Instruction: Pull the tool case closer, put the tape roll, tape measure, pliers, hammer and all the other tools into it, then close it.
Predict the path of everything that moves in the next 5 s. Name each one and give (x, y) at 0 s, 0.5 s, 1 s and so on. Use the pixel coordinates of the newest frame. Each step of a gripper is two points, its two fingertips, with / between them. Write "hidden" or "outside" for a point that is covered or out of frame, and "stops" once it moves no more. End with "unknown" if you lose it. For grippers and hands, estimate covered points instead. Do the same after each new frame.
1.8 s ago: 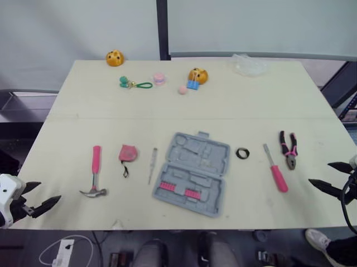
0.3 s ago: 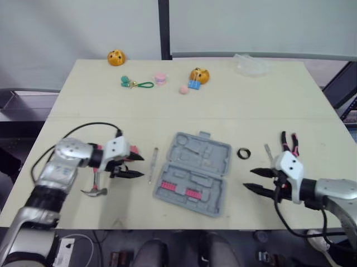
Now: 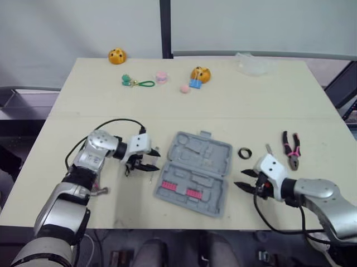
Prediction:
grey tool case: (194, 174) (195, 174) (195, 174) (196, 178) (196, 182) (197, 189) (199, 198) (200, 200) stops
left gripper: (161, 156)/(160, 169) (167, 160)/(166, 162) (173, 159)/(172, 161) (172, 167)/(170, 168) (170, 174)/(169, 176) (169, 184)/(168, 186) (169, 192)/(168, 194) (170, 194)/(168, 196) (170, 194)/(169, 196) (171, 194)/(170, 195) (105, 183)/(115, 188)
right gripper: (241, 171)/(234, 182) (233, 177)/(232, 179) (227, 177)/(226, 179) (226, 178)/(225, 179) (224, 179)/(224, 180) (224, 184)/(223, 185) (225, 192)/(224, 193) (226, 194)/(225, 195) (230, 194)/(229, 196) (233, 194)/(232, 196) (295, 183)/(293, 191)

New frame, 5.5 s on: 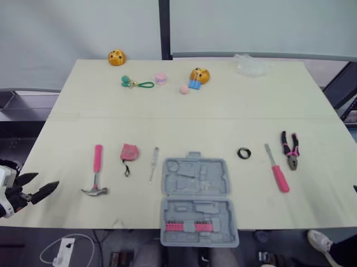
black tape roll: (244, 154) (243, 153) (242, 152) (242, 152) (243, 152) (221, 146) (170, 166) stops
left gripper: (38, 173)/(59, 181) (68, 160)/(85, 171) (146, 147)/(152, 171) (180, 141)/(182, 171) (184, 140)/(186, 171) (160, 147)/(163, 175) (139, 159)/(141, 185) (139, 157)/(142, 183) (141, 155)/(143, 181) (142, 154)/(144, 179) (142, 152)/(144, 179)
right gripper: (356, 172)/(354, 186) (354, 151)/(334, 165) (286, 143)/(276, 163) (251, 144)/(249, 163) (241, 152)/(244, 160) (221, 148)/(219, 152) (170, 166)/(169, 170) (167, 166)/(167, 169) (163, 162)/(163, 165) (159, 159)/(158, 162) (162, 157)/(159, 166)

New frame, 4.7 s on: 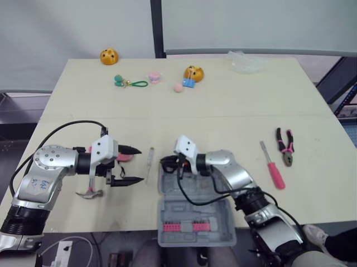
black tape roll: (168, 166) (168, 166) (168, 166) (169, 166) (170, 167) (171, 167) (173, 167) stops
pink tape measure: (125, 154) (125, 154) (125, 154) (125, 154) (126, 154) (127, 154) (129, 153) (132, 152) (133, 152) (130, 155) (130, 171)
pink and black pliers: (286, 147) (286, 147) (285, 147) (285, 147) (287, 148) (288, 148) (288, 148) hidden (295, 152) stops
left gripper: (142, 152)/(144, 179) (141, 152)/(143, 178) (141, 152)/(143, 178) (121, 158)/(127, 181) (70, 171)/(85, 187) (30, 176)/(53, 186) (87, 166)/(107, 173) (120, 167)/(135, 168) (126, 165)/(133, 164) (127, 166)/(130, 166) (126, 182)/(129, 183)
right gripper: (160, 160)/(160, 163) (162, 158)/(160, 165) (162, 160)/(162, 164) (202, 165)/(200, 171) (299, 170)/(293, 182) outside (293, 143)/(276, 162) (230, 148)/(222, 175) (221, 150)/(214, 177) (220, 155)/(213, 182) (219, 163)/(215, 192)

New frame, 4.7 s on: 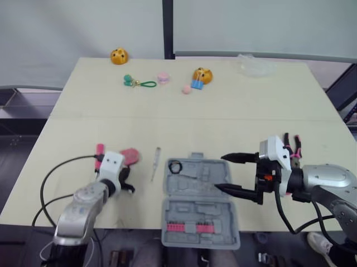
pink tape measure: (129, 157) (131, 180) (132, 198) (133, 198) (132, 199) (133, 198) (146, 182) (163, 162) (179, 158) (189, 153) (218, 168)
left gripper: (126, 167)/(129, 169) (127, 191)/(129, 193) (124, 208)/(126, 216) (114, 196)/(118, 226) (130, 183)/(128, 210) (136, 184)/(135, 209) (151, 171)/(150, 194) (169, 151)/(167, 175) (185, 147)/(182, 171) (195, 142)/(193, 167) (176, 159)/(170, 189)
right gripper: (221, 157)/(214, 185) (218, 166)/(215, 196) (217, 173)/(217, 205) (225, 173)/(226, 205) (233, 177)/(232, 210) (233, 175)/(231, 207) (228, 167)/(225, 194) (221, 157)/(218, 177) (199, 156)/(196, 166) (189, 153)/(185, 156) (220, 168)/(217, 169)

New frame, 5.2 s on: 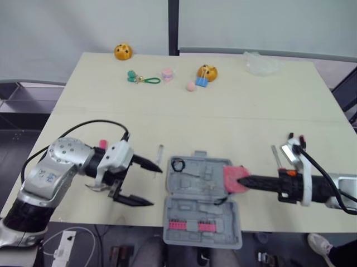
pink tape measure: (237, 180) (261, 207) (259, 209) (258, 211) (258, 211) (257, 210) (252, 185) (236, 174) (225, 175) (222, 171) (221, 171)
left gripper: (163, 172)/(154, 204) (162, 185)/(151, 220) (165, 182)/(155, 216) (168, 179)/(159, 213) (171, 177)/(161, 211) (172, 178)/(162, 212) (167, 173)/(159, 204) (168, 165)/(163, 195) (172, 161)/(167, 192) (172, 159)/(168, 190) (175, 158)/(170, 188)
right gripper: (239, 179)/(237, 181) (262, 206)/(261, 207) (262, 209)/(260, 211) (264, 207)/(262, 215) (268, 191)/(267, 219) (261, 195)/(260, 221) (255, 174)/(252, 197) (239, 164)/(236, 184) (230, 164)/(228, 184) (230, 159)/(228, 180) (227, 161)/(224, 177)

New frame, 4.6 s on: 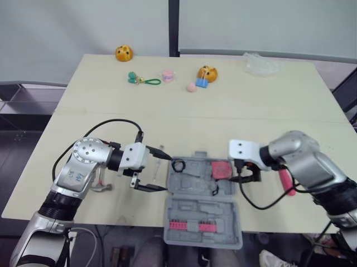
left gripper: (172, 159)/(168, 189) (175, 157)/(170, 187) (178, 155)/(172, 185) (130, 159)/(135, 181) (81, 163)/(98, 177) (98, 155)/(114, 170) (118, 150)/(131, 168) (144, 147)/(152, 171) (170, 144)/(173, 174) (186, 141)/(186, 174) (186, 136)/(187, 169)
right gripper: (230, 159)/(228, 180) (226, 162)/(223, 177) (223, 165)/(219, 174) (286, 172)/(273, 183) (349, 179)/(327, 192) (321, 168)/(312, 173) (302, 161)/(300, 161) (296, 157)/(293, 159) (289, 154)/(286, 157) (288, 154)/(284, 157) (295, 157)/(291, 160)

